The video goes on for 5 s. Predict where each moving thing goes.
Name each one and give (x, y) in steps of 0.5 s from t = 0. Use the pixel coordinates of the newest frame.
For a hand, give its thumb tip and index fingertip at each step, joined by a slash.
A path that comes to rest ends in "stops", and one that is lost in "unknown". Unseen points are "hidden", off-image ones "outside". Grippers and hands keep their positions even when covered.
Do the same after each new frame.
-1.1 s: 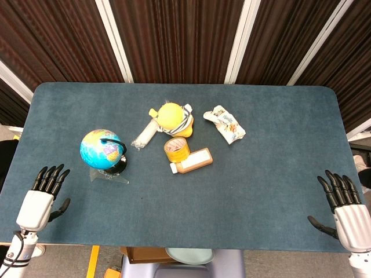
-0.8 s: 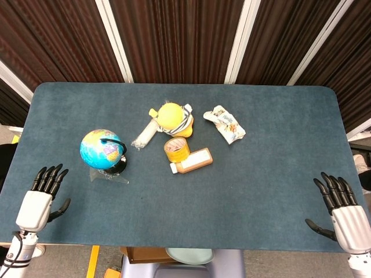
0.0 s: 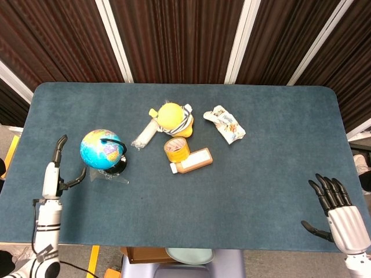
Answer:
left hand: (85, 167)/(66, 136) (93, 162)/(74, 131) (91, 159)/(72, 130) (85, 156)/(65, 128) (81, 151)/(63, 124) (78, 146)/(59, 119) (69, 141)/(47, 116) (73, 149)/(52, 120) (90, 163)/(71, 130) (97, 163)/(78, 132) (95, 161)/(75, 130)

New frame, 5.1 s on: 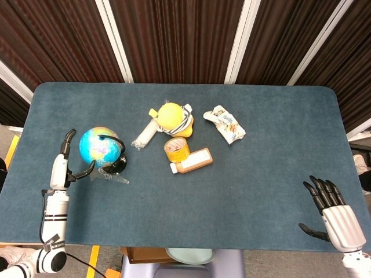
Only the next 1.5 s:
left hand: (94, 161)/(75, 130) (88, 157)/(68, 128) (81, 150)/(64, 123) (79, 142)/(67, 117)

